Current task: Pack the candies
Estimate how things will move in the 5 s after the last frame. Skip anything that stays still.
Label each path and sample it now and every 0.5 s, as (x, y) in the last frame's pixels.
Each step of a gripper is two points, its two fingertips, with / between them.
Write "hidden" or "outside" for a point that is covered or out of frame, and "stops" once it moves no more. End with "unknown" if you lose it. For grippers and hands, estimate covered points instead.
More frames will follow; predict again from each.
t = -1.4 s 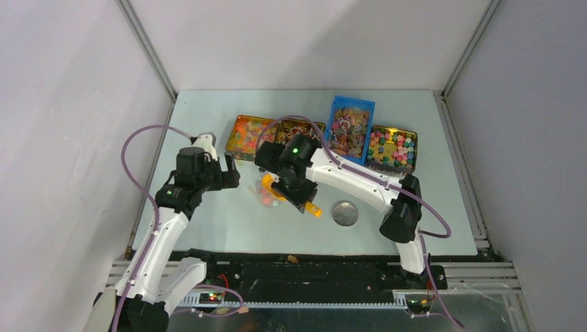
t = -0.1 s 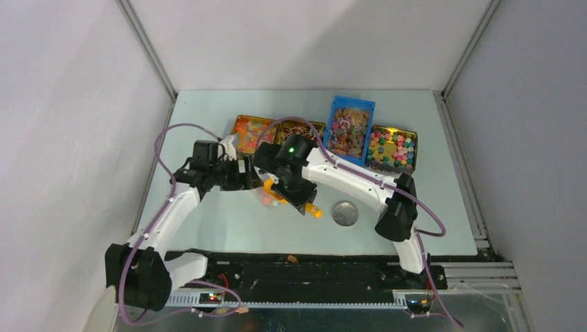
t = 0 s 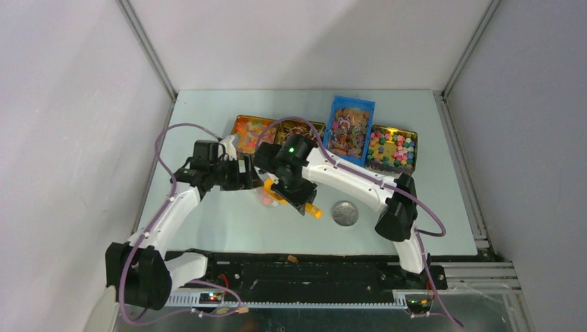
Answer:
robot's left gripper: (244, 185)/(263, 183) (244, 185)/(263, 183) (243, 185)/(263, 183) (234, 175)/(255, 174) (246, 178)/(267, 177) (247, 182)/(267, 181) (246, 182)/(266, 182) (242, 175)/(263, 174) (231, 167)/(254, 167) (226, 169)/(250, 171) (242, 176)/(260, 170)

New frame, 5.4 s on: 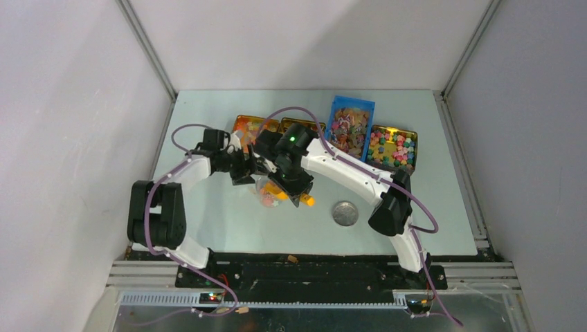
orange plastic scoop: (283, 193) (287, 195) (291, 197) (294, 198) (295, 197) (297, 196) (299, 192) (295, 194) (293, 195) (291, 195) (292, 189)
robot's left gripper: (255, 181)/(269, 173) (265, 188)/(278, 180) (269, 193)/(283, 185) (265, 191)/(281, 184) (262, 174)/(278, 169) (246, 171)/(266, 170) (246, 164)/(265, 164) (244, 167)/(264, 167) (240, 180)/(262, 182) (240, 182)/(262, 184) (245, 176)/(266, 177)
robot's right gripper: (298, 204)/(303, 200) (300, 205)/(304, 201) (306, 209)/(311, 204) (307, 209)/(311, 205) (307, 209)/(312, 205) (310, 207)/(314, 203) (311, 203)/(316, 199) (309, 205)/(314, 200) (306, 206)/(311, 202) stops

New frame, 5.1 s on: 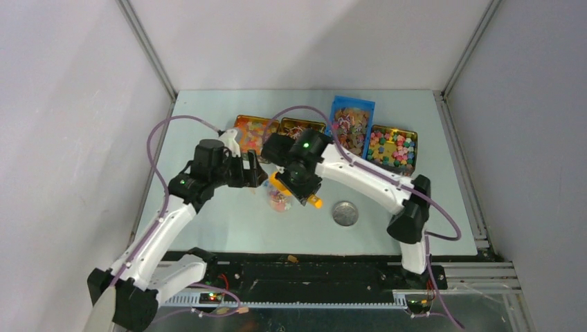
orange plastic scoop: (292, 188) (307, 171) (326, 158) (341, 142) (329, 143) (319, 136) (310, 141) (309, 142) (307, 143) (303, 146) (298, 148)
robot's left gripper: (245, 174)/(267, 175) (250, 160)/(269, 161) (246, 157)/(267, 158) (230, 161)/(256, 162) (231, 167)/(256, 169) (232, 170)/(257, 172) (233, 170)/(258, 173) (237, 170)/(261, 174) stops
robot's right gripper: (304, 202)/(309, 198) (319, 189)/(324, 185) (332, 180)/(338, 178) (345, 163)/(352, 162) (334, 160)/(340, 158) (326, 150)/(331, 148) (317, 153)/(322, 151) (319, 156)/(324, 154) (323, 153)/(327, 150) (323, 158)/(326, 153) (328, 155)/(331, 150)

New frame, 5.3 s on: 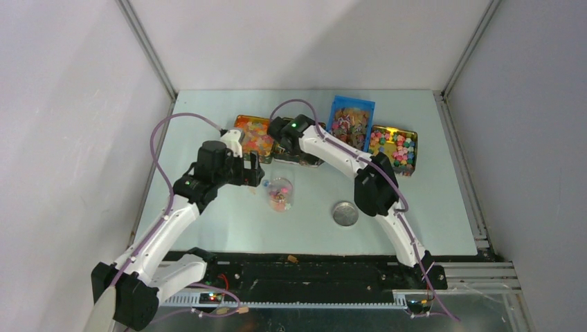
robot's right gripper: (328, 157)/(330, 152) (321, 160)/(323, 155) (327, 159)/(329, 154) (326, 159)/(328, 154) (315, 162)/(317, 157) (311, 165)/(314, 161) (310, 168)/(313, 164) (310, 168)/(313, 165) (309, 170)/(312, 167) (310, 170)/(313, 167) (312, 165)/(316, 162)

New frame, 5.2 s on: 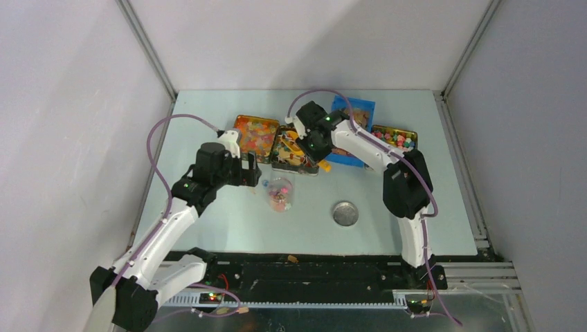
orange plastic scoop: (303, 153) (306, 152) (307, 153) (308, 157) (310, 163) (312, 170) (315, 177) (313, 184) (303, 192) stops
robot's left gripper: (235, 168)/(260, 172) (235, 168)/(260, 172) (233, 167)/(258, 170) (226, 165)/(252, 167) (223, 165)/(249, 167) (232, 163)/(256, 163) (227, 170)/(251, 169) (227, 181)/(252, 182) stops
robot's right gripper: (314, 164)/(318, 161) (319, 167)/(323, 164) (321, 171)/(325, 167) (320, 176)/(324, 172) (322, 183)/(327, 180) (325, 192)/(330, 188) (329, 199)/(333, 195) (331, 204)/(335, 199) (322, 211)/(326, 205) stops

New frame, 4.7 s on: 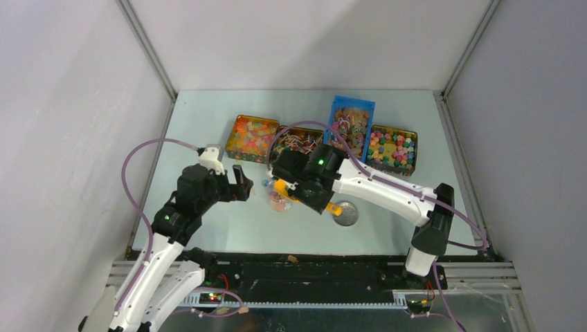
robot's left gripper: (226, 180)/(251, 182) (226, 180)/(251, 182) (226, 180)/(251, 181) (225, 180)/(250, 181) (225, 180)/(250, 181) (226, 180)/(251, 181) (227, 180)/(251, 182) (246, 182)/(267, 182) (258, 185)/(275, 184) (261, 188)/(277, 188) (258, 184)/(275, 185)

